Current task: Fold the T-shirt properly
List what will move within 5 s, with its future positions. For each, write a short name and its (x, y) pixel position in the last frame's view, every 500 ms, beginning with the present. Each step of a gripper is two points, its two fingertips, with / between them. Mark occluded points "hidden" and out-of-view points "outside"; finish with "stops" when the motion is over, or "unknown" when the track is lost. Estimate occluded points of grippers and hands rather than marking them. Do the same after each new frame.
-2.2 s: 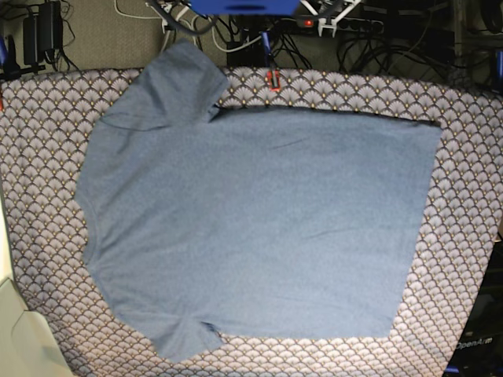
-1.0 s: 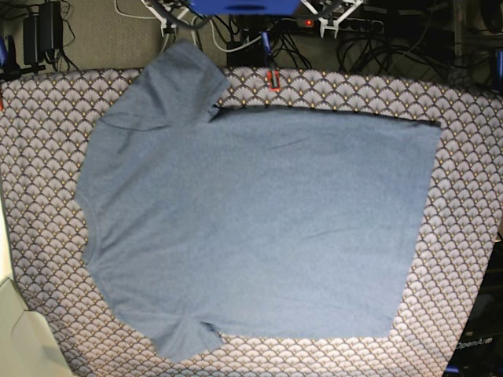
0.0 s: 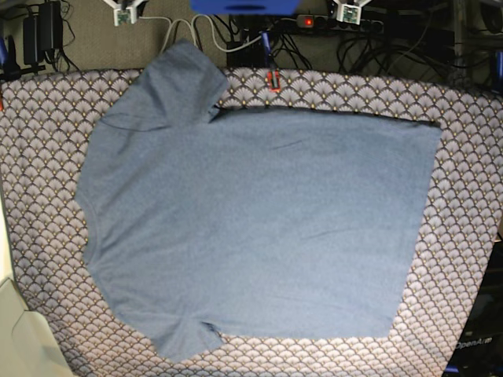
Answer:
robot's left gripper: (331, 15)/(331, 15) (365, 47)/(347, 45) (398, 86)/(382, 90) (427, 97)/(414, 104) (428, 97)/(414, 104) (428, 106)/(415, 113) (443, 115)/(429, 127) (441, 119)/(423, 137) (436, 128)/(424, 140) (429, 132)/(428, 132) (429, 170)/(428, 170)
robot's right gripper: (141, 14)/(140, 14) (109, 63)/(97, 65) (149, 91)/(129, 92) (137, 91)/(118, 89) (151, 82)/(132, 80) (168, 86)/(151, 85) (159, 90)/(158, 90) (159, 91)/(158, 91) (160, 91)/(158, 91) (157, 92)/(156, 92) (140, 137)/(139, 137)

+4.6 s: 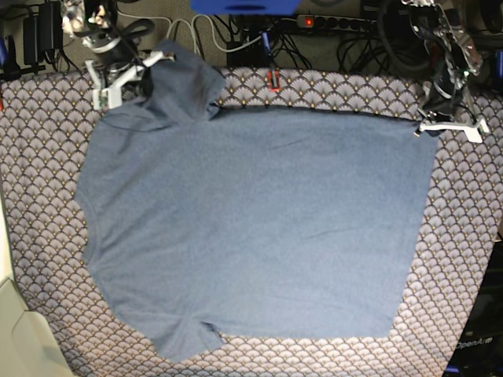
blue T-shirt: (246, 216) (244, 222) (239, 249) (237, 262) (237, 265) stops
robot's left gripper: (429, 134)/(429, 135) (422, 173)/(421, 174) (420, 237)/(419, 238) (406, 251)/(405, 251) (412, 268)/(411, 268) (407, 281)/(406, 281) (409, 270)/(408, 270) (419, 267)/(390, 265) (421, 223)/(393, 227) (415, 216)/(388, 221) (402, 220)/(399, 220)
robot's right gripper: (151, 95)/(150, 95) (139, 147)/(138, 147) (119, 205)/(118, 205) (100, 237)/(99, 237) (112, 248)/(111, 249) (109, 259)/(108, 259) (112, 261)/(111, 261) (127, 253)/(107, 258) (107, 208)/(86, 212) (92, 201)/(71, 204) (87, 187)/(66, 189)

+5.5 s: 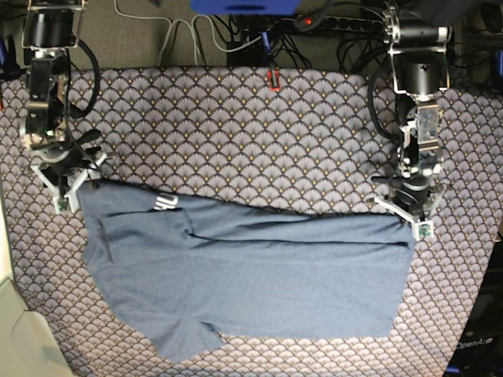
blue T-shirt: (238, 268) (238, 268) (239, 266) (240, 259) (240, 239) (238, 223) stops
robot's left gripper: (403, 221)/(401, 221) (406, 220)/(404, 221) (408, 224)/(406, 224) (418, 214)/(416, 214) (423, 186)/(421, 186) (424, 162)/(423, 162) (450, 162)/(449, 162) (453, 181)/(437, 184) (438, 196)/(422, 199) (429, 197)/(413, 200) (428, 189)/(412, 192)
robot's right gripper: (98, 186)/(78, 189) (90, 182)/(86, 182) (88, 177)/(86, 178) (90, 164)/(88, 165) (80, 142)/(78, 143) (88, 108)/(86, 109) (90, 104)/(88, 105) stops

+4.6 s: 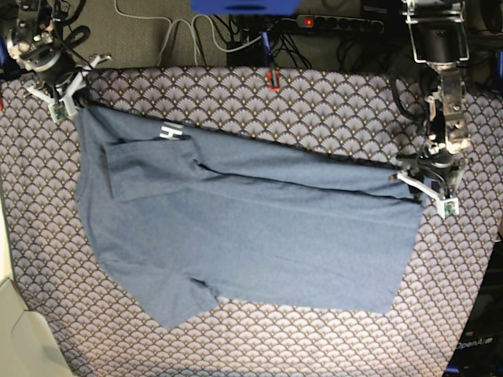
blue T-shirt: (237, 220) (237, 220) (238, 220) (239, 219) (244, 211) (251, 201) (251, 196) (251, 190) (251, 186) stops
robot's left gripper: (429, 194)/(413, 197) (428, 187)/(412, 190) (425, 184)/(412, 187) (419, 182)/(418, 182) (422, 163)/(420, 163) (436, 153)/(434, 153) (436, 141)/(434, 141) (436, 133)/(434, 133) (435, 126)/(433, 126) (453, 120)/(422, 124) (480, 184)/(445, 190)
robot's right gripper: (91, 103)/(89, 104) (91, 103)/(89, 104) (90, 108)/(88, 108) (90, 108)/(88, 109) (89, 106)/(87, 107) (85, 111)/(83, 112) (86, 101)/(84, 102) (79, 96)/(77, 97) (79, 89)/(78, 90) (86, 75)/(66, 86) (49, 147)/(28, 157)

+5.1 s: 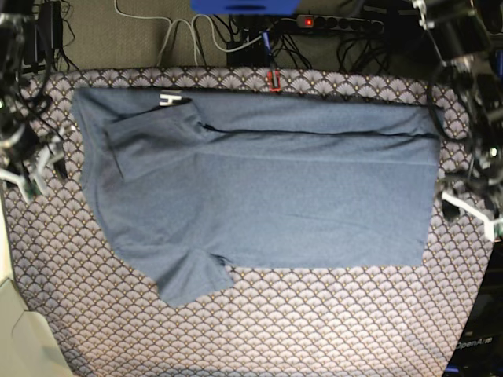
blue T-shirt: (251, 185) (251, 185) (251, 185) (251, 185) (251, 185) (251, 185) (252, 185) (253, 181) (255, 170) (258, 153) (257, 143)
robot's left gripper: (479, 208)/(445, 216) (431, 274)/(397, 279) (427, 264)/(395, 269) (427, 259)/(395, 264) (428, 259)/(396, 264) (430, 243)/(400, 250) (409, 248)/(407, 248) (416, 248)/(415, 248) (435, 230)/(434, 230) (457, 206)/(456, 207) (453, 180)/(452, 180)
robot's right gripper: (65, 175)/(44, 186) (109, 244)/(90, 256) (117, 245)/(99, 252) (131, 242)/(117, 247) (127, 243)/(126, 244) (127, 242)/(126, 242) (127, 242)/(126, 243) (123, 238)/(122, 239) (117, 219)/(115, 220) (114, 188)/(112, 190) (104, 167)/(102, 169)

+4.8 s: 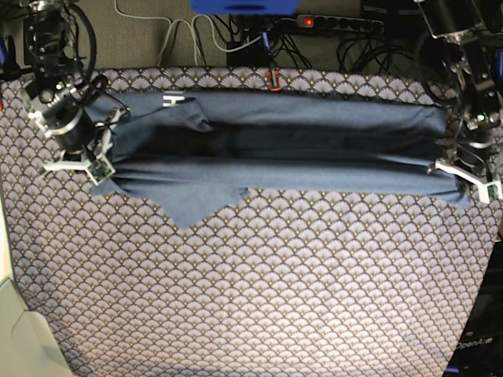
blue T-shirt: (259, 145) (255, 139) (253, 137) stops
robot's left gripper: (462, 190)/(461, 191) (448, 163)/(447, 163) (446, 150)/(441, 151) (453, 147)/(430, 152) (444, 147)/(421, 152) stops
robot's right gripper: (110, 174)/(108, 175) (103, 145)/(101, 146) (105, 131)/(103, 133) (105, 117)/(89, 131) (89, 122)/(73, 136) (105, 180)/(87, 194) (156, 195)/(141, 207) (174, 193)/(159, 205) (180, 197)/(165, 208) (166, 202)/(164, 203) (128, 166)/(126, 167)

